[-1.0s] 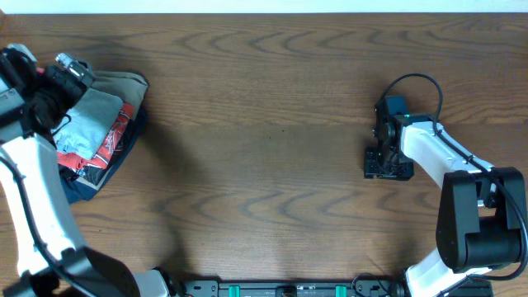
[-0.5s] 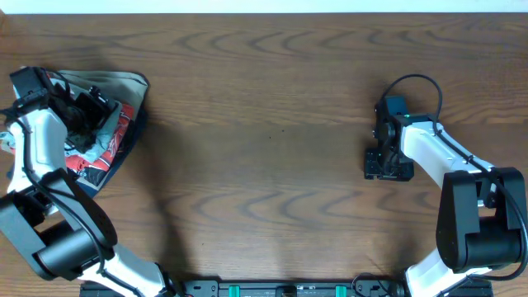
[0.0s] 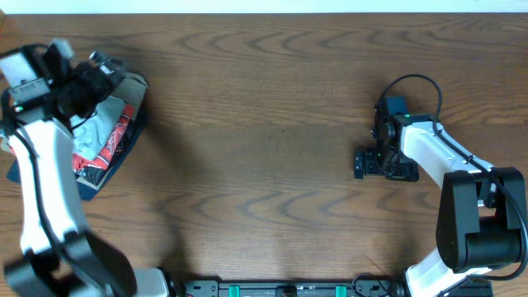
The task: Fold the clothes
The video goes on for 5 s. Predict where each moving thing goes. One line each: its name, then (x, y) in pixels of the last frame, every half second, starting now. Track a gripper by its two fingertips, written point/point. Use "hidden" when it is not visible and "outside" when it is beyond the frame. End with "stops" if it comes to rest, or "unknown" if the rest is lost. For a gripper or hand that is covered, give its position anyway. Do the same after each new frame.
robot's left gripper: (103, 83)/(129, 60) (164, 135)/(204, 126) (151, 179)/(194, 171) (144, 190)/(190, 186) (137, 193)/(184, 189) stops
robot's right gripper: (358, 176)/(396, 178) (343, 168)/(377, 175) (360, 168)/(391, 178) (376, 164)/(416, 168) (388, 170)/(433, 173) (388, 170)/(433, 173) (393, 189)/(440, 191) (381, 173)/(426, 167) (376, 167)/(420, 161) stops

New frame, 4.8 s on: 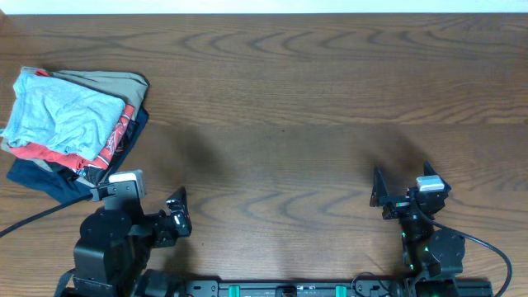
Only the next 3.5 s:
robot's left gripper: (137, 193)/(184, 189) (137, 193)/(184, 189) (130, 204)/(175, 195) (138, 178)/(178, 170) (141, 168)/(185, 168) stops

